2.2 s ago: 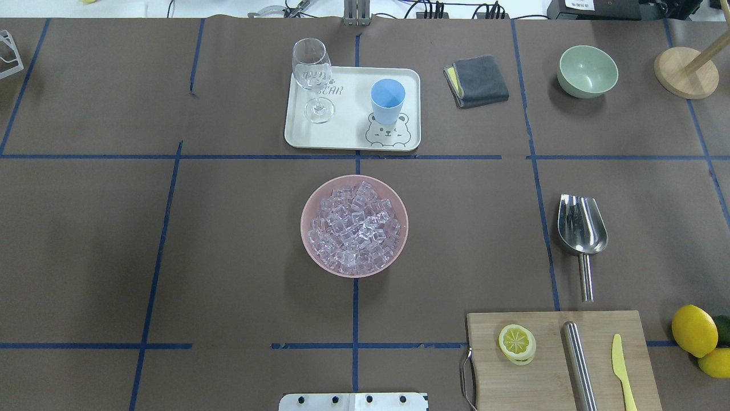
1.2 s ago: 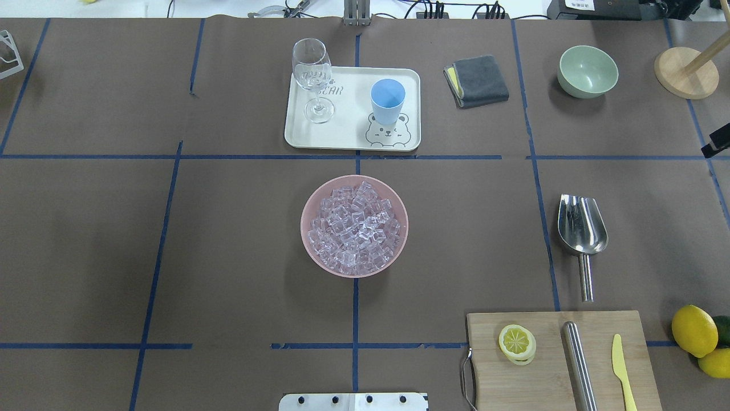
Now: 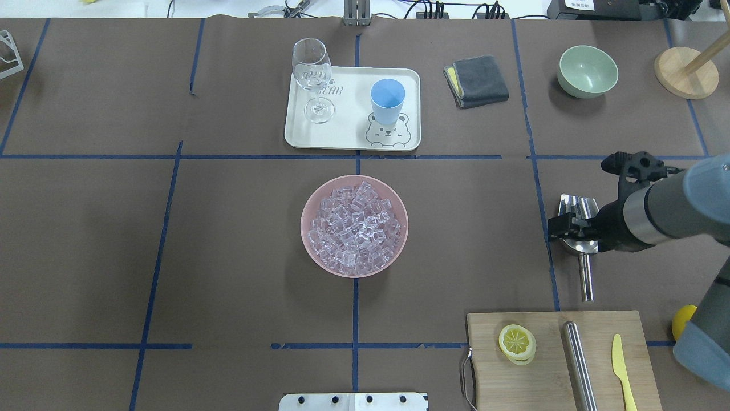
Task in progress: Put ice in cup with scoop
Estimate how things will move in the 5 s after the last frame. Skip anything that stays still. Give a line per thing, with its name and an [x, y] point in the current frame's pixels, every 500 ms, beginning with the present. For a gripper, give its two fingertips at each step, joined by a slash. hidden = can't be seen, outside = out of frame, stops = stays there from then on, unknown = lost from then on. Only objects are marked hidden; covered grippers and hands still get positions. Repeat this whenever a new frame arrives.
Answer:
metal scoop: [583, 236] [583, 236] [583, 236] [583, 236] [584, 236] [579, 229] [563, 217] [522, 206] [481, 196] [451, 201] [426, 208]
robot's left gripper: outside outside outside outside outside outside outside [84, 127]/[109, 152] [219, 180]/[236, 211] [273, 211]/[284, 250] [274, 196]/[289, 235]
robot's right gripper: [550, 236]/[596, 245] [545, 270]/[592, 283] [557, 280]/[603, 291] [556, 281]/[599, 290] [562, 281]/[590, 287] [570, 277]/[580, 279] [556, 264]/[566, 264] [523, 241]/[533, 240] [496, 243]/[506, 240] [476, 254]/[486, 249] [452, 261]/[462, 255]

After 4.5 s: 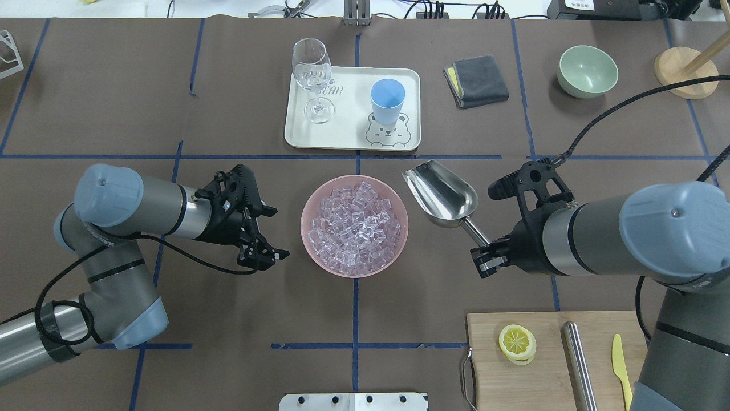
metal scoop: [448, 202] [423, 208] [418, 215] [415, 221] [412, 226] [409, 231] [412, 233] [416, 235] [408, 231] stops
robot's left gripper: [275, 213]/[286, 252] [273, 194]/[288, 233] [281, 201]/[296, 240] [304, 225]/[313, 267] [308, 220]/[313, 263] [299, 203]/[305, 246] [297, 202]/[303, 244] [297, 208]/[302, 250] [298, 215]/[302, 257] [301, 217]/[306, 259] [302, 220]/[307, 261]
robot's right gripper: [473, 255]/[483, 250] [451, 261]/[461, 255] [447, 274]/[457, 268] [447, 275]/[457, 269] [447, 281]/[457, 274] [445, 282]/[454, 275] [460, 275]/[468, 265] [469, 261]/[475, 249] [458, 245]/[463, 233] [459, 236]/[464, 224] [450, 229]/[454, 217]

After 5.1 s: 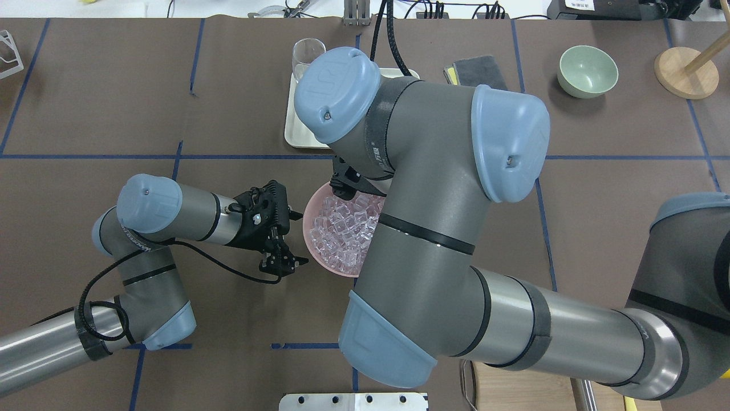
metal scoop: [404, 231] [398, 234] [392, 236] [386, 238] [381, 241] [378, 239] [375, 238] [378, 234] [382, 230] [386, 227] [389, 227]
small cluster of clear ice cubes: [362, 233] [361, 233] [358, 234] [355, 234] [353, 235] [349, 233] [346, 231] [346, 228] [348, 223] [352, 220] [358, 220]
robot's right gripper: [450, 229]/[454, 217] [445, 237]/[449, 225] [441, 245]/[444, 233] [435, 245]/[438, 234] [435, 248]/[438, 236] [433, 252]/[436, 242] [434, 255]/[437, 245] stops

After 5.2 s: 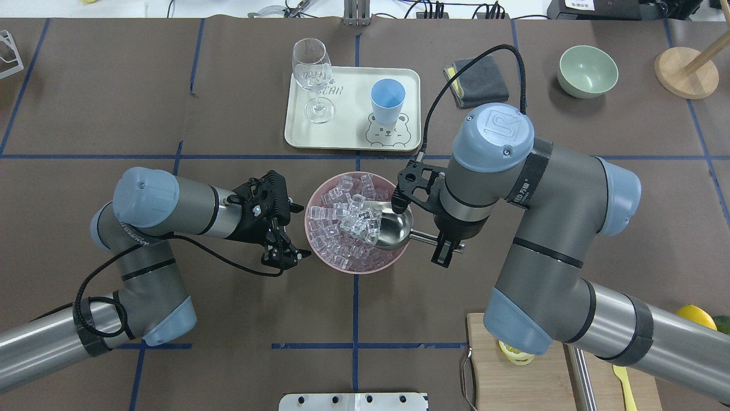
metal scoop: [390, 227] [390, 222] [392, 207] [415, 158] [423, 118] [425, 103] [425, 102] [425, 101] [425, 100] [447, 99] [479, 99]
small cluster of clear ice cubes: [360, 220] [360, 212] [361, 197] [385, 145] [395, 104] [398, 90] [400, 92] [398, 96] [392, 96] stops
robot's right gripper: [440, 256]/[443, 247] [439, 255]/[442, 246] [438, 245]/[443, 236] [458, 203]/[465, 195] [458, 157]/[465, 151] [457, 141]/[464, 136] [462, 138]/[469, 132] [464, 138]/[471, 132] [462, 131]/[468, 124] [463, 129]/[469, 123] [484, 127]/[492, 120]

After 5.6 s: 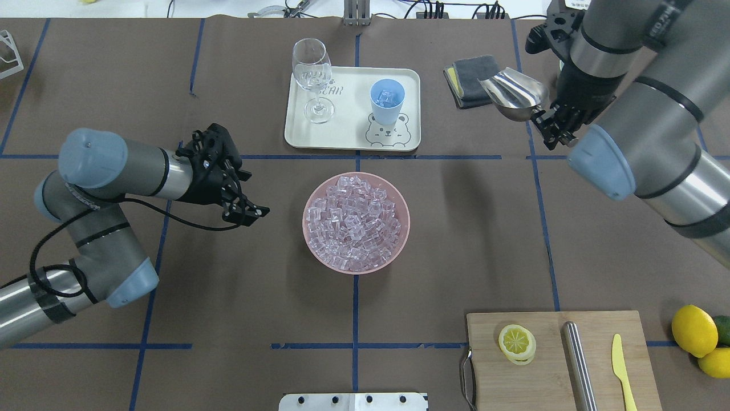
metal scoop: [520, 98] [560, 132] [596, 166] [584, 189] [582, 194] stops
robot's left gripper: [253, 180]/[270, 213] [181, 167]/[206, 190] [100, 162]/[131, 181] [51, 164]/[87, 181] [27, 165]/[64, 180] [24, 162]/[62, 178] [18, 159]/[57, 174] [16, 157]/[55, 172] outside outside outside
robot's right gripper: [548, 147]/[558, 143] [596, 178]/[607, 176] [603, 219]/[613, 218] [591, 242]/[601, 241] [588, 248]/[598, 247] [588, 248]/[597, 247] [585, 249]/[595, 248] [574, 249]/[609, 246] [587, 226]/[631, 224] [644, 185]/[690, 184] [725, 164]/outside

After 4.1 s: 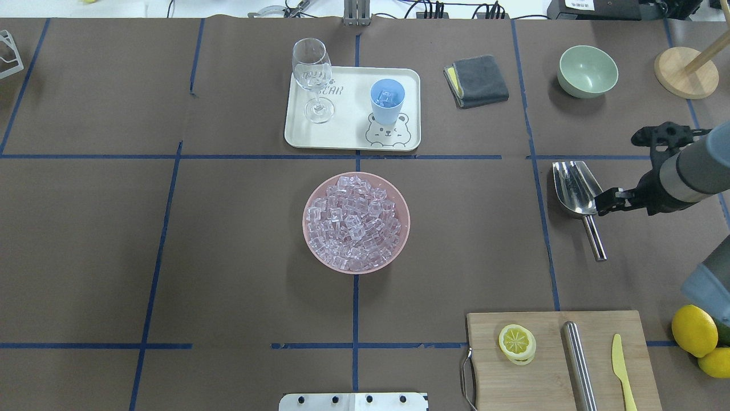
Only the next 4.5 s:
robot's right gripper: [598, 214]/[644, 213] [665, 178]/[711, 175] outside outside outside outside outside outside outside outside

